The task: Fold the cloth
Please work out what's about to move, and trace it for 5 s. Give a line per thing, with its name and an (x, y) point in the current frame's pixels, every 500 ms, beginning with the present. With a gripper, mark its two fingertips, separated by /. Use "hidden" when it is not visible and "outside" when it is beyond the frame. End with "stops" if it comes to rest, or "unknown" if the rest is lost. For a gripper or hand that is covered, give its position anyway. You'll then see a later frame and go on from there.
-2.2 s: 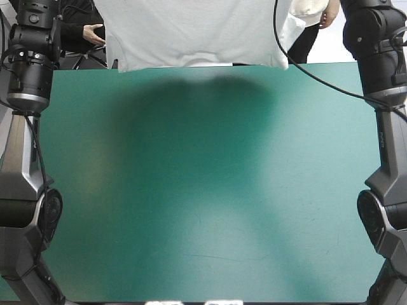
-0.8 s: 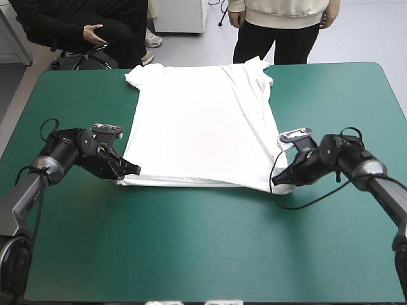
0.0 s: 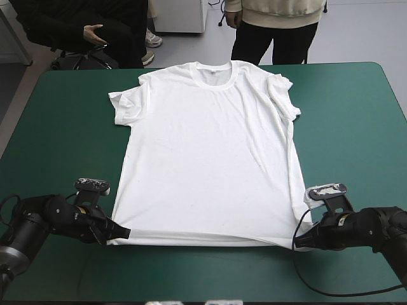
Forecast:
white T-shirt: (207, 156) (206, 161) (207, 165) (207, 165) (207, 165) (207, 165) (207, 165) (207, 165) (208, 164) (213, 160) (209, 126)
left gripper: (110, 240)/(111, 243) (111, 250)/(112, 252) (116, 205)/(106, 226) (131, 146)/(123, 164) (135, 139)/(131, 149) (135, 145)/(135, 149) (135, 146)/(136, 149) (135, 146)/(136, 149) (133, 142)/(134, 145) (123, 128)/(125, 131) (89, 76)/(90, 79)
right gripper: (306, 243)/(307, 246) (305, 248)/(306, 252) (310, 213)/(319, 232) (311, 182)/(324, 204) (306, 163)/(317, 183) (298, 145)/(307, 164) (294, 142)/(300, 155) (291, 141)/(294, 148) (289, 135)/(290, 138) (295, 113)/(295, 116) (325, 85)/(326, 88)

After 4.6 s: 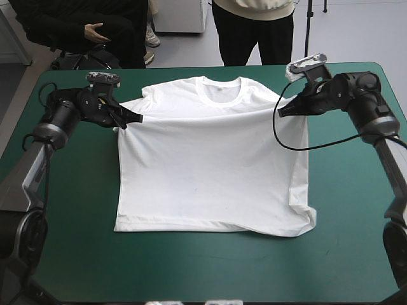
white T-shirt: (214, 159) (209, 120) (204, 92) (199, 65) (200, 65) (211, 113) (217, 163) (219, 168) (221, 172) (223, 176) (223, 176)
left gripper: (121, 126)/(123, 128) (83, 66)/(84, 70) (88, 46)/(89, 49) (93, 27)/(95, 29) (104, 48)/(106, 50) (125, 139)/(126, 141) (118, 200)/(120, 202) (122, 191)/(118, 204) (126, 181)/(117, 204) (130, 171)/(115, 204) (130, 173)/(115, 205)
right gripper: (296, 110)/(296, 113) (330, 80)/(331, 83) (319, 58)/(320, 61) (307, 37)/(309, 39) (297, 54)/(299, 55) (291, 136)/(291, 139) (307, 207)/(308, 210) (316, 193)/(319, 202) (325, 177)/(329, 192) (333, 160)/(340, 182) (329, 158)/(333, 173)

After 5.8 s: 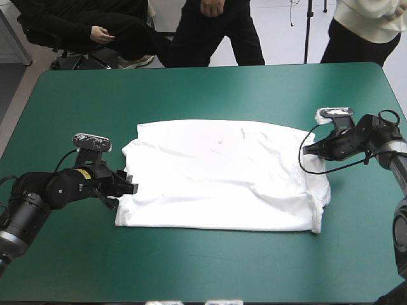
left gripper: (129, 177)/(114, 208) (129, 178)/(113, 209) (127, 183)/(112, 212) (126, 184)/(113, 209) (125, 184)/(116, 204) (121, 191)/(120, 196) (131, 184)/(130, 187) (151, 194)/(150, 197) (147, 183)/(136, 198) (136, 196)/(127, 215) (129, 212)/(124, 225)
right gripper: (322, 154)/(322, 158) (298, 156)/(298, 159) (286, 164)/(288, 167) (288, 157)/(293, 167) (292, 147)/(301, 165) (293, 145)/(304, 165) (295, 146)/(306, 167) (296, 148)/(308, 169) (302, 161)/(315, 182) (309, 194)/(321, 216) (312, 212)/(324, 236)

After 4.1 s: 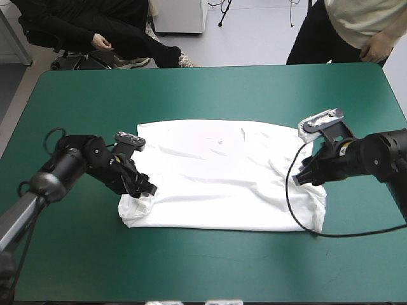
white T-shirt: (223, 176) (223, 176) (223, 176) (223, 176) (223, 178) (223, 180) (225, 185) (230, 165) (231, 156) stops
left gripper: (146, 180)/(134, 198) (134, 199)/(126, 218) (128, 213)/(124, 224) (126, 219)/(124, 224) (125, 222)/(124, 225) (124, 224)/(123, 228) (123, 216)/(122, 221) (143, 152)/(137, 168) (153, 125)/(147, 144) (175, 128)/(162, 145) (216, 146)/(193, 157)
right gripper: (303, 163)/(317, 184) (310, 199)/(322, 222) (312, 212)/(324, 236) (312, 214)/(322, 237) (312, 222)/(319, 239) (314, 235)/(317, 241) (322, 240)/(324, 242) (322, 176)/(323, 179) (318, 134)/(323, 146) (322, 128)/(328, 147) (329, 136)/(335, 156)

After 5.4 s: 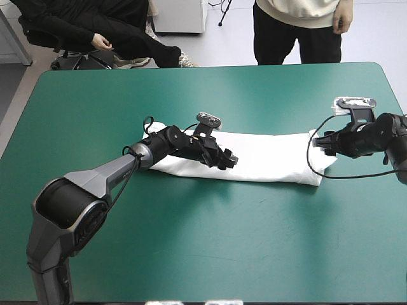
white T-shirt: (231, 156) (231, 156) (229, 155) (219, 153) (209, 151) (199, 149) (189, 150) (182, 151) stops
left gripper: (235, 159)/(211, 166) (235, 159)/(211, 166) (234, 159)/(210, 166) (204, 147)/(185, 160) (174, 134)/(160, 155) (146, 123)/(136, 149) (136, 121)/(126, 150) (129, 120)/(119, 151) (131, 121)/(120, 152) stops
right gripper: (326, 133)/(330, 155) (312, 146)/(313, 164) (309, 156)/(310, 165) (282, 147)/(284, 154) (256, 137)/(257, 142) (229, 129)/(231, 132) (192, 140)/(195, 143) (170, 147)/(173, 151) (194, 142)/(198, 152) (218, 137)/(223, 152) (221, 147)/(225, 155)

